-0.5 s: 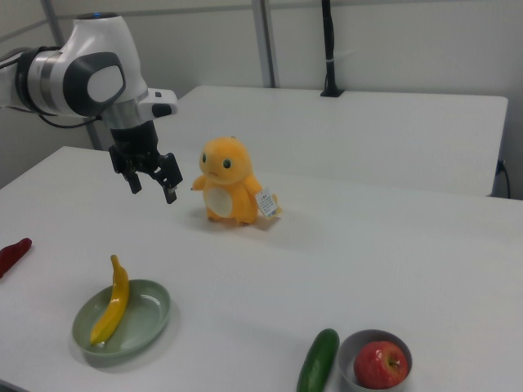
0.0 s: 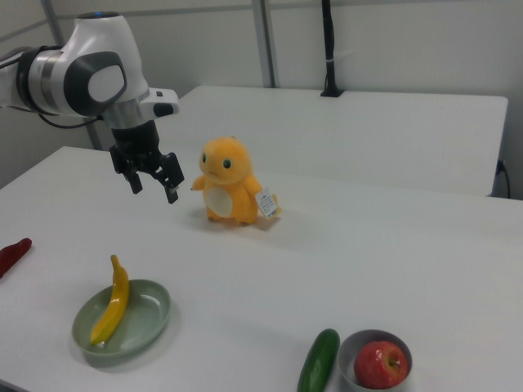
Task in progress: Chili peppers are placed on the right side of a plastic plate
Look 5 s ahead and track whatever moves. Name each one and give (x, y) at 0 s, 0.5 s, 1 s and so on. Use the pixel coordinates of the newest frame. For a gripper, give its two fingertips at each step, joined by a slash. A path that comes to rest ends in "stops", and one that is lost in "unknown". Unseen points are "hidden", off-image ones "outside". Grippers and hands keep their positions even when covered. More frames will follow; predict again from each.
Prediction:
red chili pepper: (4, 261) (4, 261) (4, 261) (4, 261) (4, 261) (4, 261) (4, 261) (5, 261) (10, 256) (31, 237) (53, 218)
gripper: (172, 201)/(140, 193) (155, 198)/(123, 189) (100, 196)/(70, 188) (48, 206)/(20, 198) (32, 224)/(5, 213) (4, 236)/outside outside (4, 260)/outside (2, 261)/outside (19, 236)/(9, 232) (46, 219)/(36, 215)

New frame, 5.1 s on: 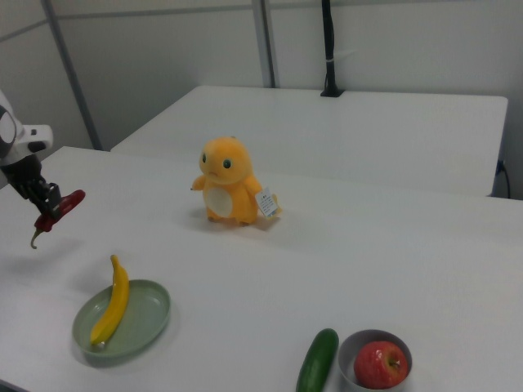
red chili pepper: (59, 212) (92, 227) (126, 242) (159, 257) (167, 280) (175, 304) (178, 317) (179, 326) stops
gripper: (57, 215)/(46, 211) (93, 212)/(82, 210) (129, 229)/(116, 228) (158, 258)/(144, 256) (177, 286)/(161, 284) (181, 304)/(165, 303) (189, 316)/(158, 313) (195, 291)/(158, 285) (208, 225)/(177, 215) (184, 195)/(158, 181) (176, 197)/(150, 184)

